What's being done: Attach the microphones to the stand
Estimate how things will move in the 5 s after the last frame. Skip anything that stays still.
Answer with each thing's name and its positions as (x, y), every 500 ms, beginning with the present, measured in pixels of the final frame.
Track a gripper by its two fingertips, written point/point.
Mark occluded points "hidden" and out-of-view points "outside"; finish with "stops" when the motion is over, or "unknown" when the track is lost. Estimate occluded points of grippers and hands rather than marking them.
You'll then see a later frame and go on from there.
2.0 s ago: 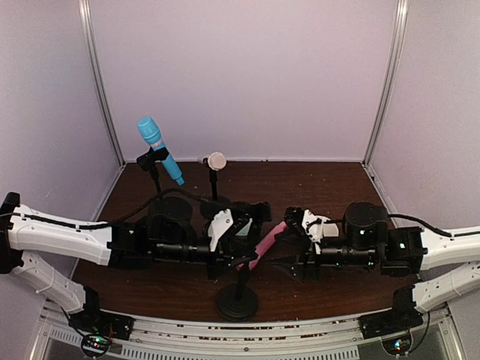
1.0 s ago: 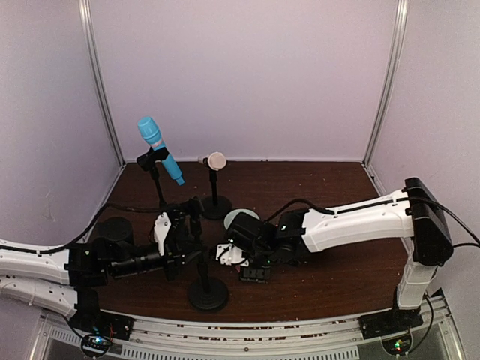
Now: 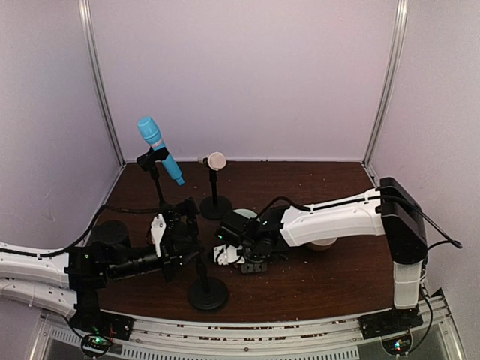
pink microphone: hidden hidden hidden hidden hidden (315, 216) (314, 222) (305, 233) (296, 243) (291, 246) (284, 242)
black microphone stand: (202, 258) (202, 258) (202, 258) (213, 255) (238, 247) (262, 239) (266, 240) stops
left gripper: (203, 251)/(200, 244) (203, 252)/(201, 244) (203, 252)/(201, 244) (216, 248)/(213, 240) (243, 238)/(241, 230) (271, 228)/(268, 221) (277, 228)/(271, 218) (260, 242)/(256, 225) (260, 262)/(259, 242) (278, 273)/(273, 257) (284, 270)/(278, 258)
right gripper: (252, 270)/(257, 259) (251, 269)/(257, 258) (249, 268)/(257, 257) (258, 258)/(268, 246) (281, 238)/(293, 222) (303, 219)/(318, 198) (307, 221)/(321, 201) (304, 231)/(317, 211) (298, 241)/(309, 219) (293, 244)/(302, 220) (290, 245)/(298, 220)

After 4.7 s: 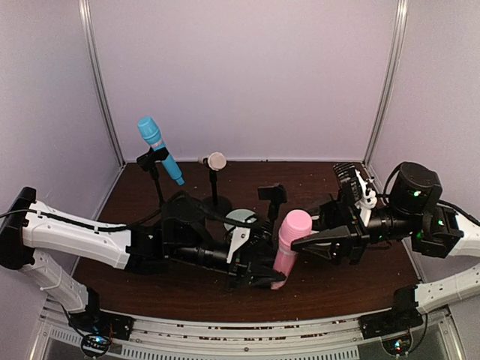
pink microphone: (289, 247) (280, 237) (270, 226) (261, 216) (258, 209) (256, 204) (256, 220) (250, 237) (250, 237) (257, 229) (295, 209)
left gripper: (286, 278)/(279, 264) (282, 263)/(276, 252) (278, 248)/(274, 240) (275, 234)/(271, 229) (273, 225)/(268, 219) (271, 217)/(265, 211) (267, 228)/(261, 219) (261, 233)/(256, 226) (261, 230)/(256, 224) (261, 222)/(253, 210) (264, 223)/(250, 199)
right gripper: (291, 245)/(299, 220) (290, 245)/(297, 219) (288, 244)/(294, 217) (285, 243)/(291, 216) (270, 242)/(280, 223) (258, 242)/(271, 229) (265, 257)/(279, 240) (264, 274)/(276, 256) (259, 278)/(273, 259) (260, 275)/(275, 256) (293, 250)/(308, 234)

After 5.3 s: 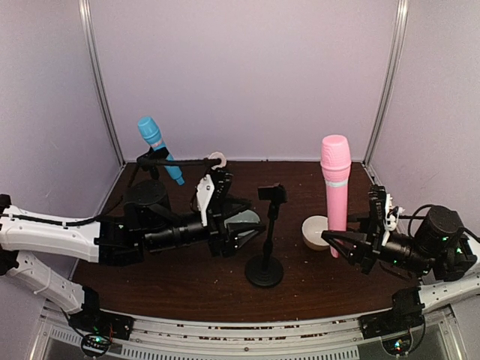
pink microphone: (336, 193) (341, 196) (339, 198) (335, 198) (332, 197) (333, 197) (332, 199) (330, 203) (323, 206) (318, 208) (310, 207)
black microphone stand: (267, 240) (267, 240) (264, 240) (254, 242) (256, 240) (258, 244) (259, 245) (259, 245) (258, 246) stops
left gripper: (265, 227)/(251, 203) (277, 224)/(267, 205) (277, 217)/(271, 207) (264, 217)/(257, 209) (264, 216)/(255, 210) (252, 249)/(236, 220) (244, 219)/(234, 186) (267, 208)/(268, 180) (262, 217)/(267, 196) (254, 224)/(256, 203) (254, 220)/(258, 204)
right gripper: (321, 235)/(335, 222) (327, 235)/(341, 223) (326, 237)/(341, 223) (323, 236)/(338, 223) (321, 235)/(336, 223) (322, 234)/(337, 222) (322, 236)/(336, 224) (321, 240)/(335, 227) (317, 243)/(332, 230) (313, 244)/(328, 231) (308, 244)/(323, 230)

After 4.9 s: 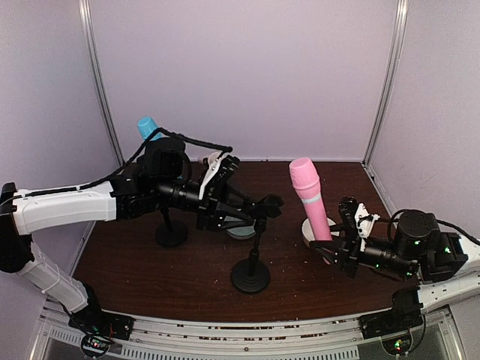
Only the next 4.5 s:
pink microphone: (312, 208) (296, 206) (275, 194) (269, 191) (267, 189) (280, 168) (286, 147) (287, 142) (288, 145) (289, 147)
black microphone stand: (255, 247) (255, 247) (256, 248) (256, 249) (257, 249) (268, 231) (279, 205) (280, 196) stops
left gripper: (254, 220)/(258, 204) (255, 220)/(257, 204) (254, 219)/(256, 203) (253, 216)/(254, 201) (247, 217)/(246, 192) (237, 218)/(227, 190) (217, 208)/(225, 186) (194, 204)/(214, 182) (173, 206)/(191, 180) (151, 207)/(168, 179)
right gripper: (309, 244)/(324, 230) (302, 244)/(315, 228) (281, 230)/(296, 218) (274, 227)/(289, 215) (272, 224)/(287, 212) (283, 204)/(297, 194) (288, 179)/(303, 171) (305, 180)/(314, 168) (333, 195)/(334, 174) (360, 210)/(353, 180)

